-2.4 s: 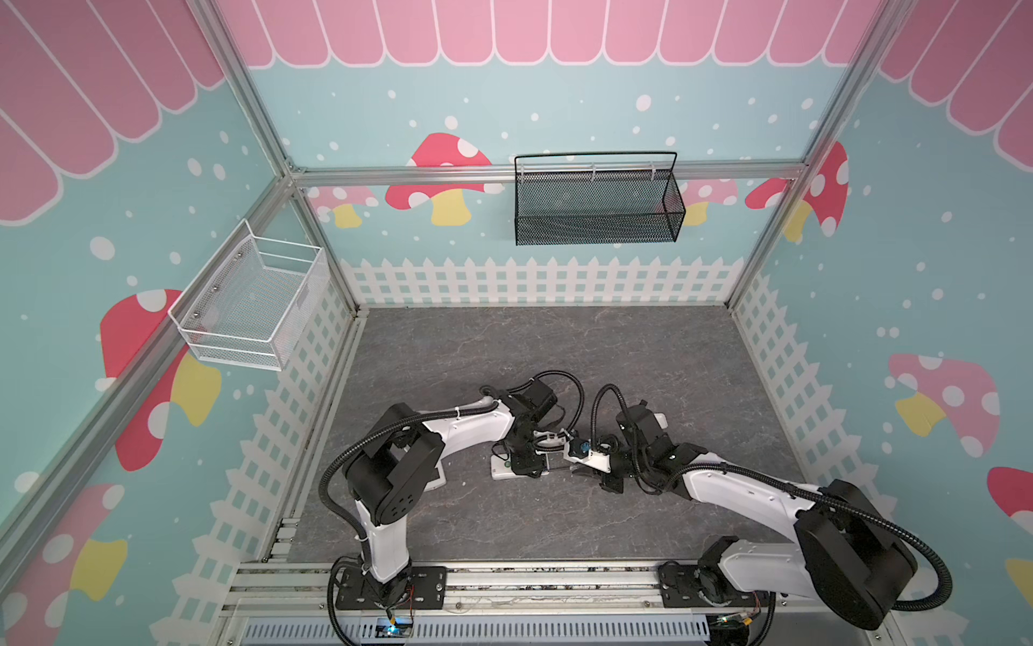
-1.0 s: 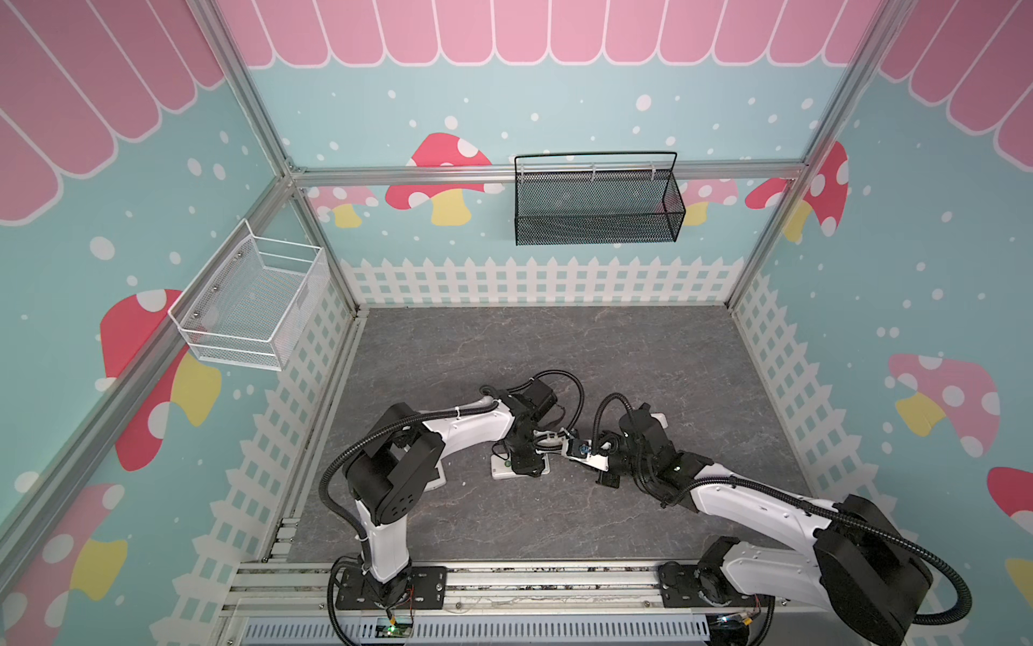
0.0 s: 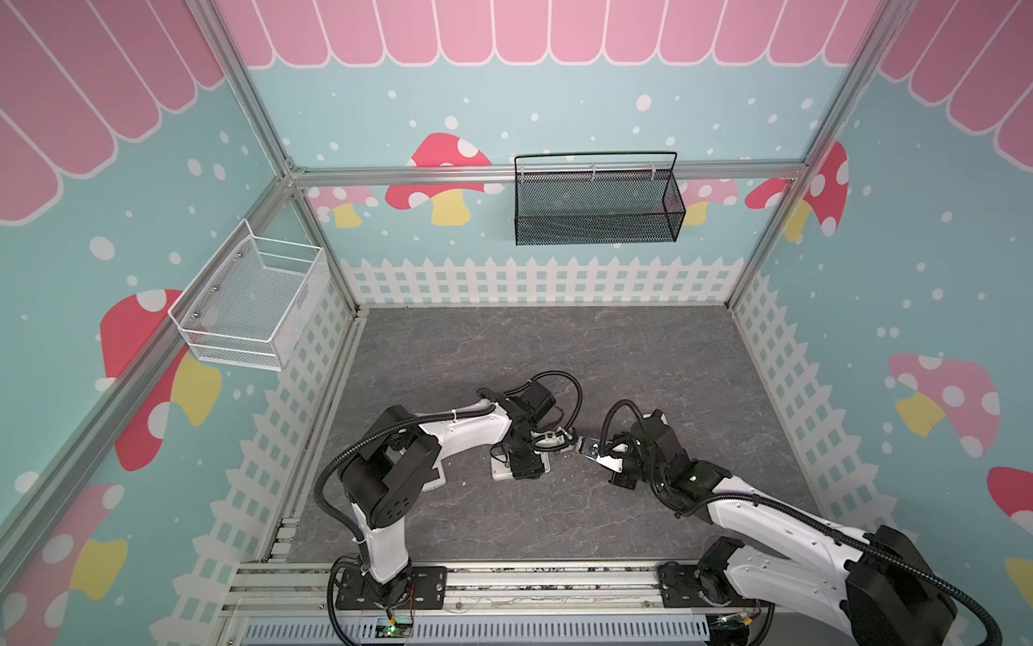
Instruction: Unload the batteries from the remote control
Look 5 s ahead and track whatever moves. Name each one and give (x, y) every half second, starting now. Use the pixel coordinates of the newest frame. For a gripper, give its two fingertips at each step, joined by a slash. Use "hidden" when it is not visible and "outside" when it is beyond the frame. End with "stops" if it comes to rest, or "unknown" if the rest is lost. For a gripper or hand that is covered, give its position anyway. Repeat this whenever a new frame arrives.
clear-handled screwdriver: (578, 451) (581, 447) (581, 446) (578, 429) (581, 421) (583, 426) (584, 432) (583, 437) (578, 444) (574, 451) (571, 457)
left gripper: (528, 478)/(523, 457) (523, 483)/(519, 459) (518, 484)/(513, 462) (507, 475)/(512, 458) (499, 469)/(516, 457) (497, 467)/(516, 456) (500, 469)/(517, 457) (505, 472)/(518, 458) (515, 476)/(521, 458) (527, 481)/(524, 458) (531, 478)/(526, 457)
right gripper: (586, 455)/(586, 449) (587, 452)/(587, 445) (587, 451)/(587, 444) (583, 434)/(584, 428) (583, 425)/(585, 419) (586, 430)/(587, 424) (589, 438)/(589, 432) (590, 443)/(590, 436) (584, 448)/(584, 441) (580, 454)/(580, 447) (577, 460)/(577, 454)

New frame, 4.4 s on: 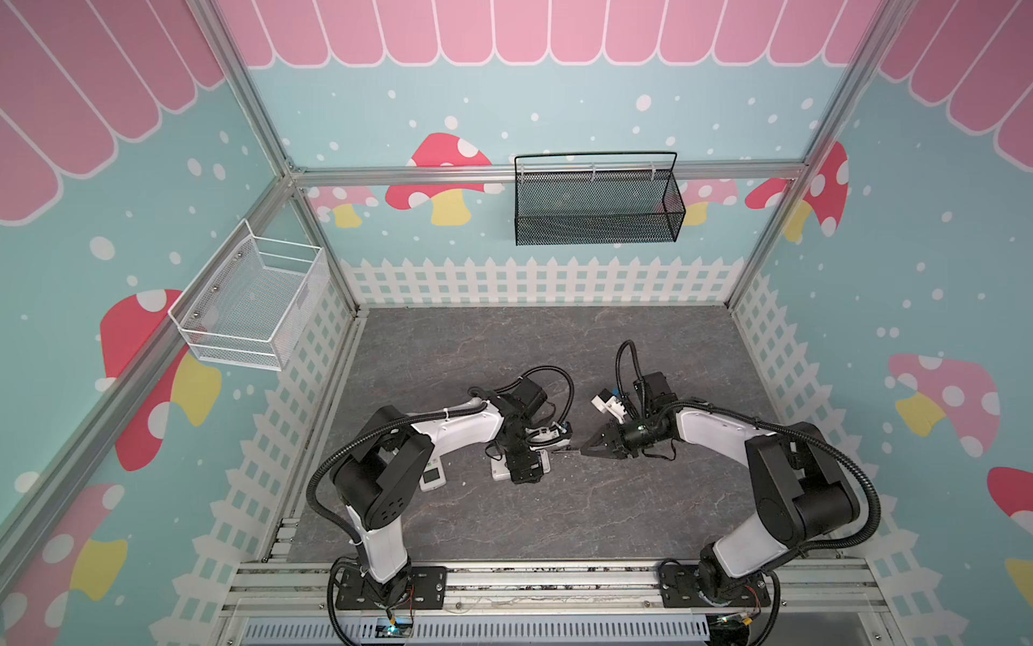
clear-handled screwdriver: (575, 449) (571, 457) (568, 457) (568, 458) (567, 460) (571, 452) (603, 428) (637, 413) (650, 403) stops
small dark battery: hidden hidden hidden hidden hidden (621, 511) (649, 505) (649, 505) hidden (649, 505) (649, 505)
left gripper: (526, 481)/(523, 459) (531, 478)/(526, 457) (531, 476)/(526, 455) (531, 476)/(526, 455) (531, 476)/(526, 455) (531, 479)/(527, 458) (544, 492)/(553, 481) (580, 527)/(606, 535) (618, 577)/(641, 587) (635, 592)/(661, 600) (633, 587)/(659, 595)
right gripper: (581, 452)/(581, 446) (578, 460)/(578, 454) (573, 460)/(573, 454) (573, 461)/(573, 454) (571, 463)/(571, 457) (576, 456)/(576, 449) (607, 433)/(607, 426) (638, 418)/(640, 412) (648, 408)/(651, 402) stops

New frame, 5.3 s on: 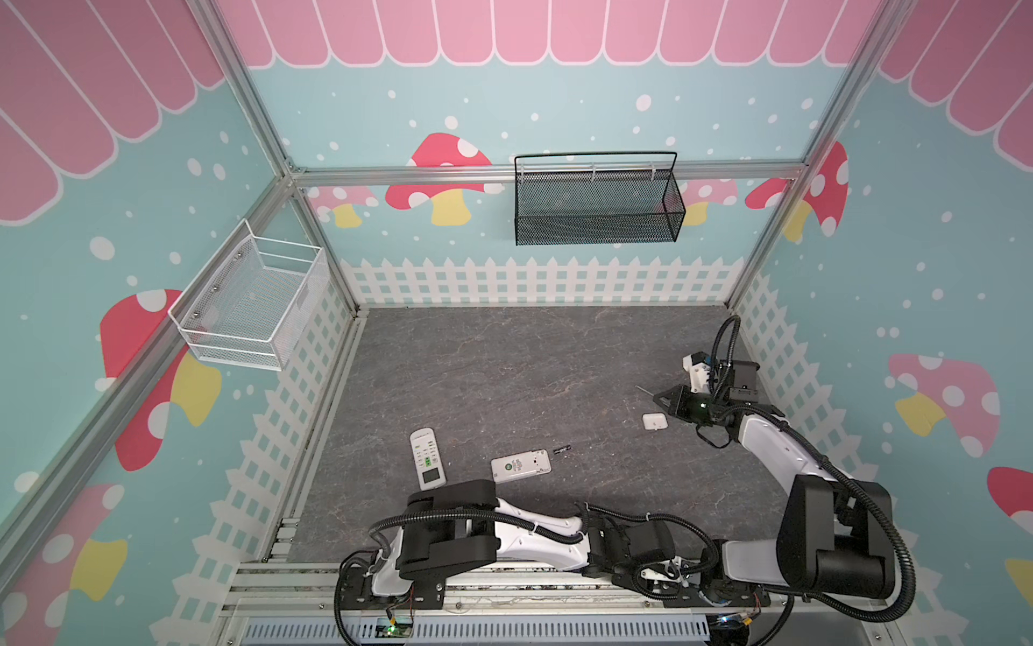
clear-handled screwdriver: (655, 397) (654, 391) (655, 387) (651, 387) (641, 394) stops
left gripper: (633, 586)/(659, 593) (630, 574)/(656, 579) (621, 540)/(647, 539) (600, 504)/(625, 501) (518, 457)/(544, 445) (453, 451)/(474, 433) (444, 457)/(463, 437) (463, 469)/(481, 451) (504, 483)/(515, 465) (518, 479)/(516, 458) (511, 463)/(503, 443)
right gripper: (652, 401)/(655, 394) (652, 396)/(656, 389) (653, 391)/(656, 384) (650, 390)/(653, 383) (639, 398)/(642, 392) (636, 392)/(639, 386) (635, 392)/(639, 384) (639, 384)/(645, 374) (651, 373)/(662, 363) (666, 399)/(667, 381) (674, 407)/(671, 388)

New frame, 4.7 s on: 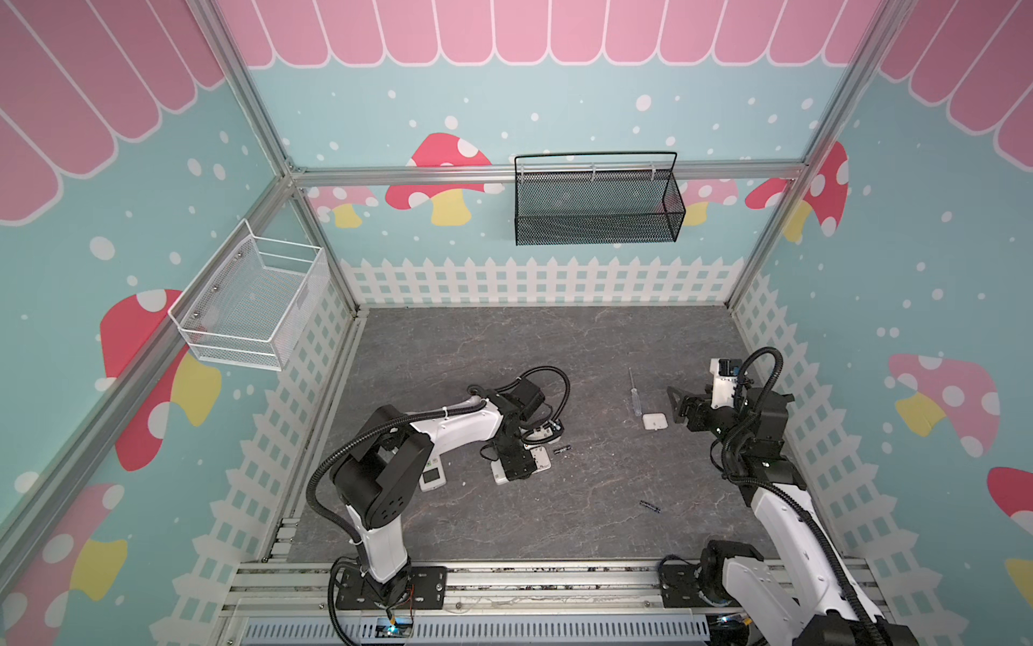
white remote with green sticker: (520, 465) (496, 436) (458, 381) (451, 389) stops
white remote with display: (428, 459) (428, 459) (428, 459) (428, 459) (427, 459) (426, 459) (424, 459) (437, 441) (476, 396) (509, 365) (528, 355)
left gripper: (523, 478)/(516, 455) (499, 446)/(491, 427) (462, 393)/(452, 373) (449, 406)/(445, 390) (415, 431)/(441, 427) (410, 453)/(437, 444) (405, 475)/(433, 462) (423, 453)/(441, 437) (470, 409)/(478, 392) (509, 374)/(514, 362) (530, 355)/(533, 347)
right gripper: (671, 407)/(668, 388) (675, 407)/(671, 388) (674, 407)/(671, 388) (673, 407)/(669, 388) (671, 409)/(666, 389) (671, 409)/(666, 388) (670, 409)/(665, 388) (669, 410)/(663, 389) (665, 418)/(656, 390) (630, 411)/(630, 384) (574, 391)/(593, 371)

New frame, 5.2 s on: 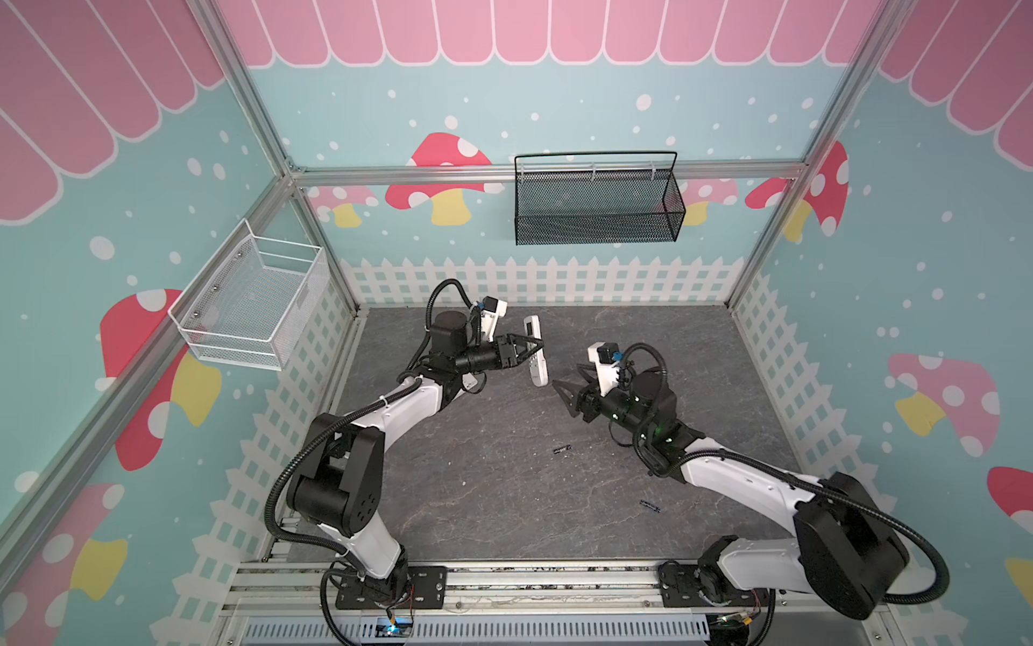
white remote with display: (536, 350) (538, 348) (560, 342) (572, 345) (563, 355) (553, 359) (538, 356) (523, 368) (524, 400) (527, 418) (525, 421)
white battery cover: (541, 376) (546, 370) (569, 364) (586, 364) (585, 367) (575, 369) hidden (587, 404) stops
left gripper: (539, 347)/(541, 341) (540, 345)/(542, 338) (537, 342)/(540, 334) (533, 342)/(536, 334) (533, 346)/(537, 338) (537, 352)/(543, 344) (523, 352)/(529, 344) (511, 366)/(517, 358) (514, 400)/(520, 391) (515, 419)/(525, 406) (508, 416)/(520, 402)
right gripper: (552, 383)/(578, 367) (540, 375)/(557, 363) (563, 368)/(575, 360) (582, 368)/(590, 359) (584, 373)/(589, 360) (573, 375)/(578, 362) (575, 380)/(579, 365) (583, 393)/(594, 380) (606, 393)/(622, 388) (625, 392)/(640, 391) (628, 398)/(641, 396)

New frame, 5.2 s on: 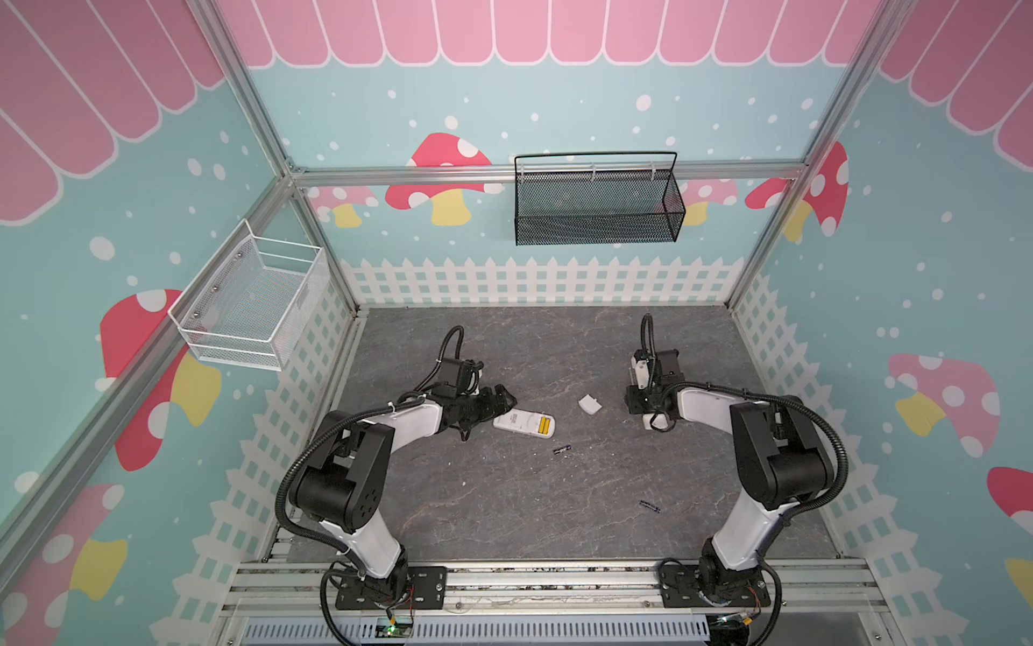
clear-handled screwdriver: (634, 392) (634, 392) (603, 374) (547, 389) (539, 409) (537, 409) (531, 394) (529, 375) stops
left gripper: (505, 412)/(516, 399) (507, 376)/(512, 363) (499, 370)/(504, 361) (507, 376)/(512, 369) (517, 400)/(522, 392) (520, 404)/(525, 401) (510, 389)/(513, 386) (504, 373)/(505, 370) stops
right gripper: (628, 401)/(641, 399) (630, 401)/(639, 399) (606, 383)/(612, 378) (559, 402)/(563, 396) (547, 417)/(550, 410) (546, 417)/(550, 407) (557, 418)/(568, 396) (566, 391)/(583, 376) (555, 376)/(563, 365) (539, 373)/(541, 368) (534, 378)/(536, 373)

